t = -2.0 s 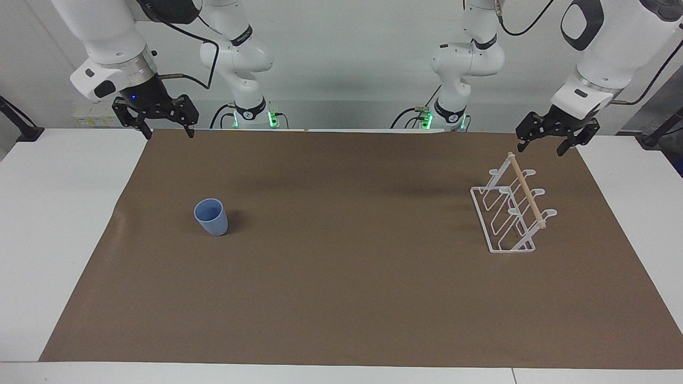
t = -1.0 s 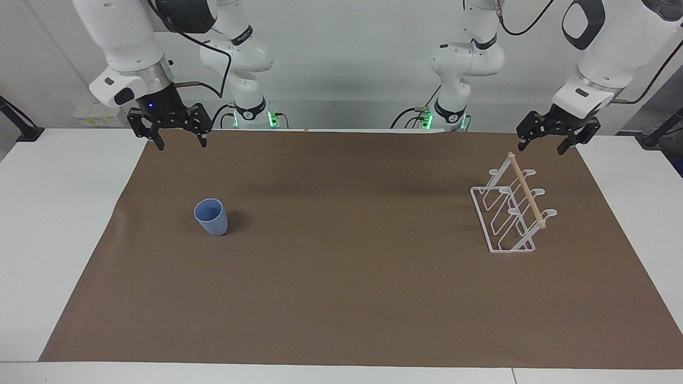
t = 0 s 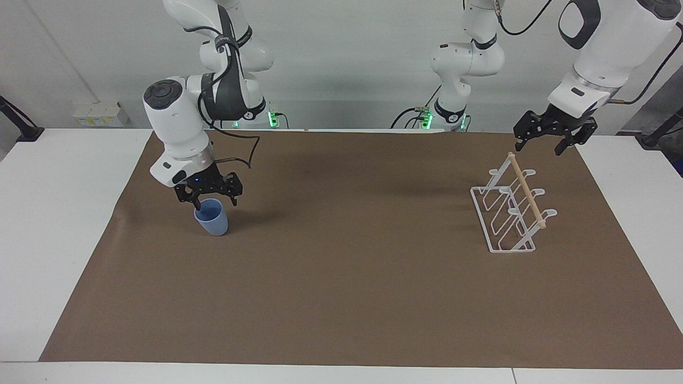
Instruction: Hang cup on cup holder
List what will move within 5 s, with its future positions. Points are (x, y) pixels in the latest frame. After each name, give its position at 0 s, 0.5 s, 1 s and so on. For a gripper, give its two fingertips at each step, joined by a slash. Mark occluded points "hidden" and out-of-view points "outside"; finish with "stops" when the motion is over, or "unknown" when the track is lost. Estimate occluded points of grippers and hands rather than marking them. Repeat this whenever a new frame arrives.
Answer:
blue cup: (211, 217) (211, 217) (211, 217) (211, 217) (211, 216) (203, 203) (188, 165) (210, 157) (264, 141) (315, 119) (377, 105)
robot's left gripper: (520, 147)/(557, 151) (508, 147)/(546, 152) (507, 146)/(544, 151) (506, 146)/(544, 151) (509, 146)/(546, 151) (509, 146)/(546, 151) (506, 146)/(544, 151) (508, 149)/(547, 154) (500, 147)/(537, 155) (475, 139)/(509, 158) (449, 128)/(473, 155)
robot's right gripper: (200, 208)/(234, 204) (208, 212)/(239, 208) (208, 214)/(239, 210) (220, 215)/(230, 214) (223, 214)/(225, 214) (215, 199)/(217, 199) (202, 159)/(204, 158) (217, 146)/(219, 146) (270, 127)/(271, 126) (312, 104)/(314, 103) (379, 90)/(380, 88)

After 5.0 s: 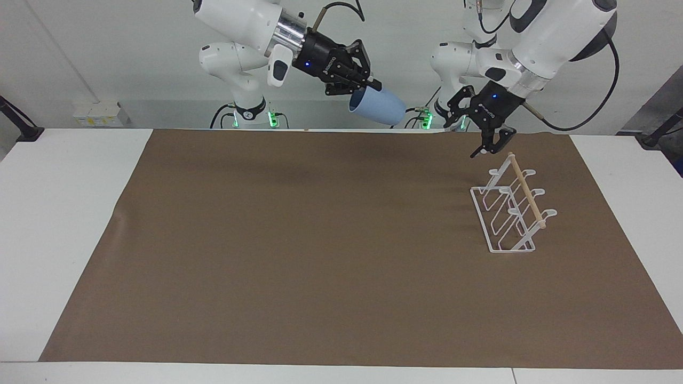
blue cup: (377, 106) (395, 98) (398, 99) (398, 98) (397, 98) (396, 97) (396, 98) (402, 99) (437, 117) (482, 134) (503, 143)
robot's left gripper: (449, 128)/(474, 155) (434, 119)/(446, 148) (417, 100)/(422, 126) (413, 93)/(418, 119) (398, 94)/(404, 118) (396, 98)/(400, 118) (394, 98)/(399, 118) (401, 103)/(405, 122) (439, 119)/(445, 137) (488, 131)/(500, 146) (508, 137)/(522, 151)
robot's right gripper: (377, 90)/(379, 88) (398, 81)/(400, 80) (401, 82)/(402, 81) (401, 82)/(402, 81) (401, 82)/(402, 80) (401, 81)/(402, 79) (397, 85)/(403, 78) (384, 94)/(404, 73) (352, 108)/(374, 91) (298, 129)/(323, 117) (250, 127)/(277, 122)

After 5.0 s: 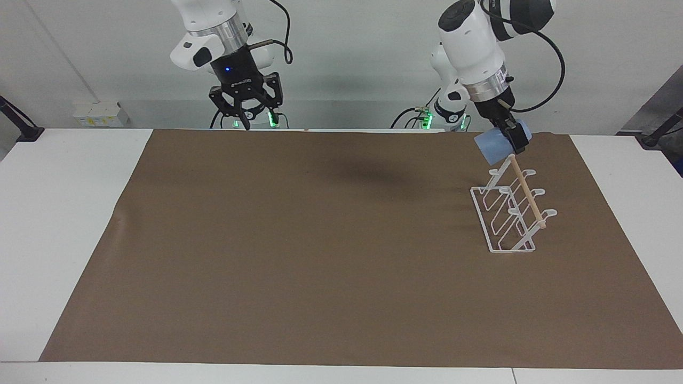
blue cup: (503, 143) (508, 164) (513, 179) (522, 187) (527, 194) (528, 194) (529, 193) (523, 200) (502, 221) stops
robot's left gripper: (508, 136)/(521, 151) (516, 155)/(527, 172) (522, 171)/(532, 189) (531, 178)/(542, 196) (536, 185)/(546, 203) (536, 185)/(547, 203) (538, 185)/(549, 202) (537, 183)/(549, 203) (536, 181)/(550, 203) (532, 170)/(552, 191) (515, 162)/(546, 178)
robot's right gripper: (251, 127)/(278, 121) (209, 124)/(236, 123) (183, 127)/(210, 127) (183, 140)/(208, 139) (179, 137)/(212, 137) (171, 138)/(207, 138) (162, 136)/(199, 136) stops

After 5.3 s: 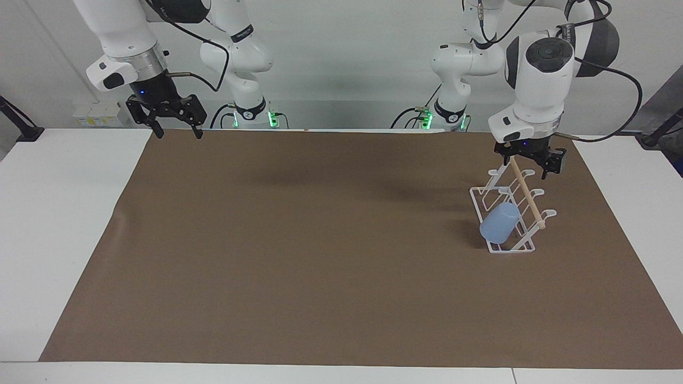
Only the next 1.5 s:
robot's left gripper: (509, 162)/(544, 175) (503, 160)/(540, 171) (519, 158)/(557, 165) (516, 152)/(554, 158)

